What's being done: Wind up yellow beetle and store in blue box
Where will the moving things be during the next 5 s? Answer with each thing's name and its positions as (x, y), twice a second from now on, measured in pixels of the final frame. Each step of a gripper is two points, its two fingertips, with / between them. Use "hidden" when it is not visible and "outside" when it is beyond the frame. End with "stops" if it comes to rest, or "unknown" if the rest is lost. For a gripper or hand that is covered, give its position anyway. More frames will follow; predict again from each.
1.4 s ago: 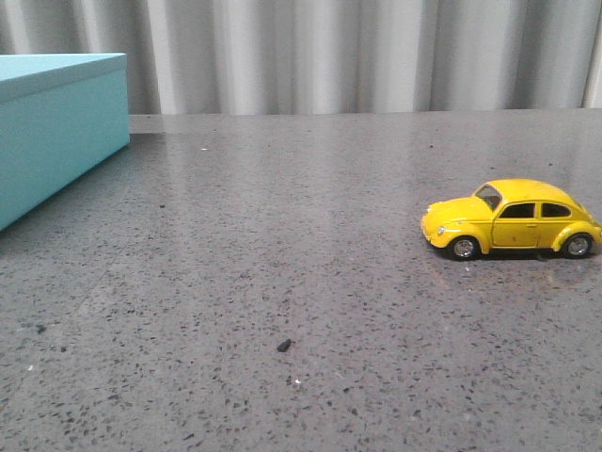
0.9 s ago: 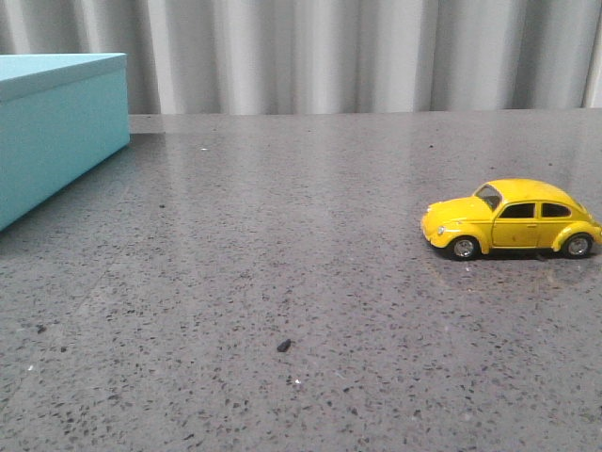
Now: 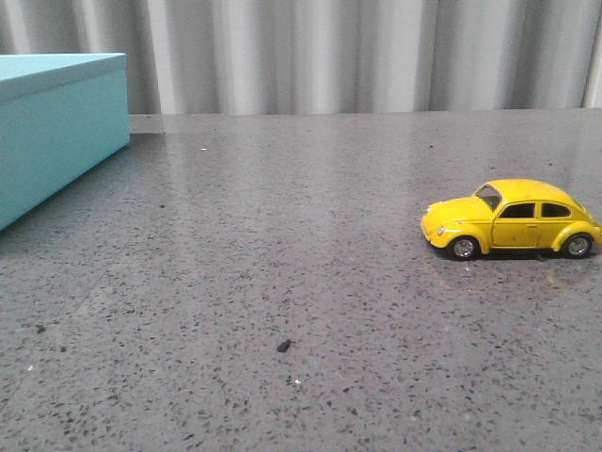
robot's right gripper: outside outside outside outside outside outside outside (496, 94)/(497, 94) (464, 155)/(465, 155) (470, 169)/(471, 169) (471, 172)/(472, 172)

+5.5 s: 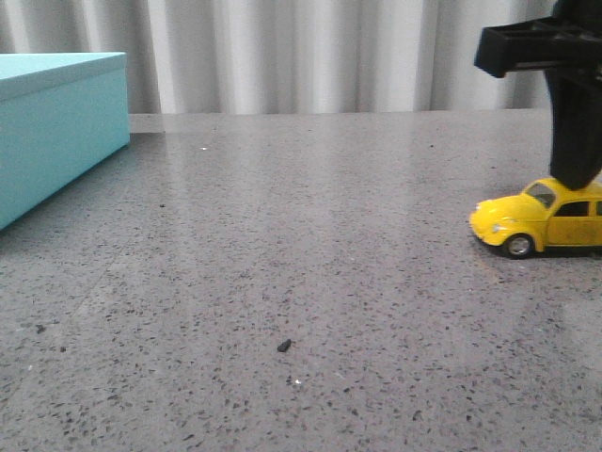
yellow toy beetle car: (562, 219) (579, 219) (591, 218) (503, 218) (184, 226) (64, 230) stops
robot's left gripper: outside outside outside outside outside outside outside outside (76, 162)/(75, 199) (90, 170)/(89, 204) (103, 178)/(100, 214)
robot's right gripper: (516, 176)/(517, 176) (590, 191)/(592, 191) outside outside outside outside outside outside outside stops

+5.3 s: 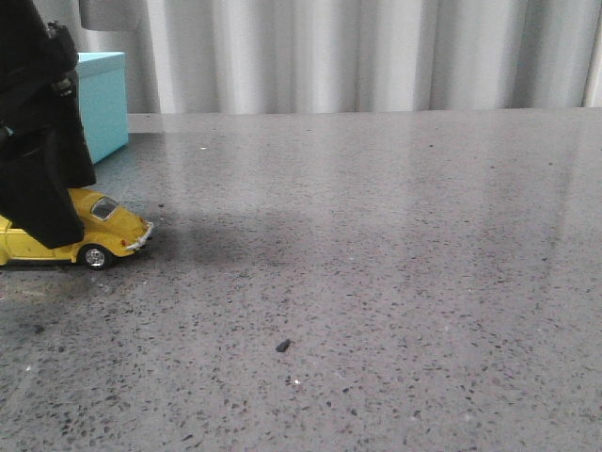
yellow toy beetle car: (64, 230) (65, 230) (69, 228) (81, 199) hidden hidden hidden hidden hidden hidden hidden
robot's left gripper: (99, 186)/(92, 223) (103, 203)/(94, 240) (103, 206)/(96, 234) (111, 188)/(106, 214) (150, 20)/(150, 38) outside outside outside outside outside outside

